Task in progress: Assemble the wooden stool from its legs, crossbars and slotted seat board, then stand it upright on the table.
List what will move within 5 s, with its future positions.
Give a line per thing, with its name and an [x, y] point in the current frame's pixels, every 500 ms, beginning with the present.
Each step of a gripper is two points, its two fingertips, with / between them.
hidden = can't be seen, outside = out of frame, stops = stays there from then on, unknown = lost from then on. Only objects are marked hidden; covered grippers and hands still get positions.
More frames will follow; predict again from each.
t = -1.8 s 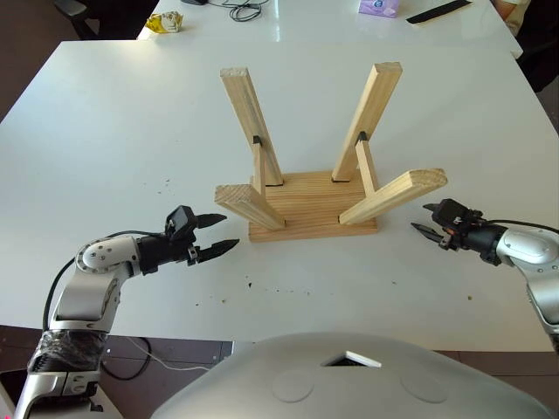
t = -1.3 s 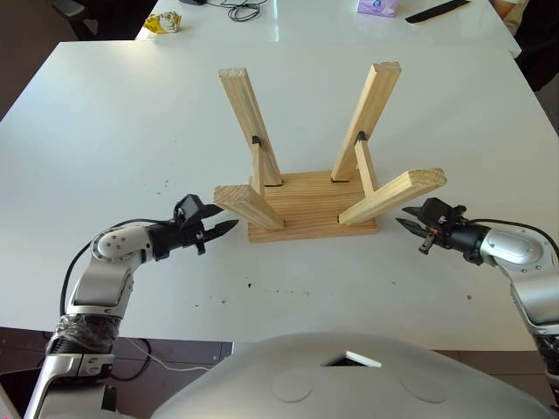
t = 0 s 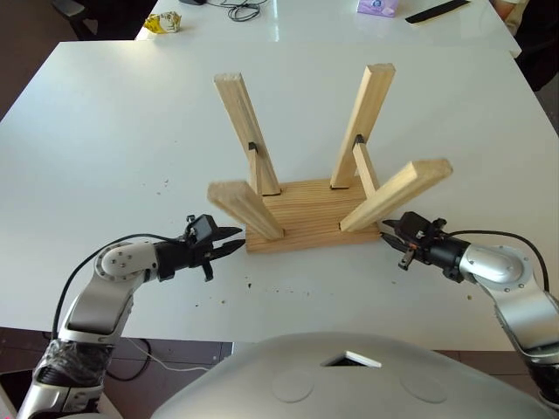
wooden stool: [312, 176] [312, 168] [307, 162] [308, 169] [309, 176] [310, 182] [311, 182] [312, 186] [309, 193] [308, 201] [311, 185]
left gripper: [243, 230]/[245, 241] [229, 222]/[233, 234] [218, 210]/[224, 223] [225, 214]/[233, 231] [232, 219]/[242, 239] [239, 223]/[251, 246] [249, 225]/[259, 244] [252, 231]/[260, 247] [243, 241]/[254, 259] [227, 257]/[238, 279] [211, 251]/[219, 267]
right gripper: [383, 222]/[380, 233] [390, 222]/[386, 236] [396, 203]/[392, 216] [390, 209]/[385, 229] [384, 215]/[378, 242] [378, 222]/[370, 255] [367, 225]/[358, 256] [361, 236]/[354, 258] [369, 248]/[361, 267] [395, 261]/[389, 281] [440, 264]/[443, 280]

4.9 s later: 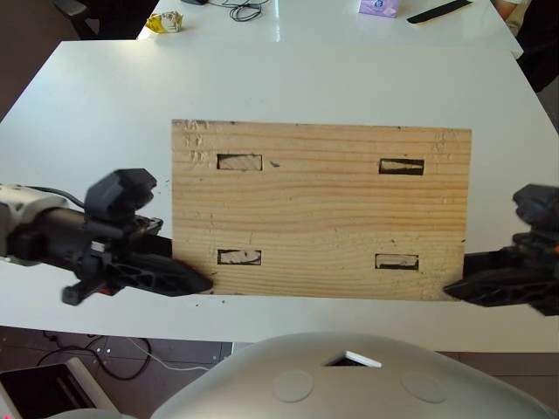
wooden stool: [315, 197] [293, 134] [266, 107] [244, 105] [221, 103] [207, 102] [207, 102] [208, 102] [212, 98] [218, 93] [224, 88]
left gripper: [205, 264]/[213, 285] [236, 202]/[242, 198] [220, 168]/[224, 155] [221, 215]/[225, 207] [221, 262]/[225, 259] [213, 262]/[222, 265] [192, 191]/[215, 202] [185, 166]/[213, 177] [189, 157]/[216, 168] [198, 153]/[224, 163] [206, 148]/[231, 158]
right gripper: [439, 270]/[443, 289] [444, 241]/[442, 244] [453, 259]/[451, 263] [440, 252]/[437, 255] [426, 245]/[423, 247] [418, 227]/[412, 228] [418, 192]/[403, 193] [421, 171]/[398, 171] [421, 159]/[396, 159] [420, 152]/[394, 152] [418, 146]/[393, 146]

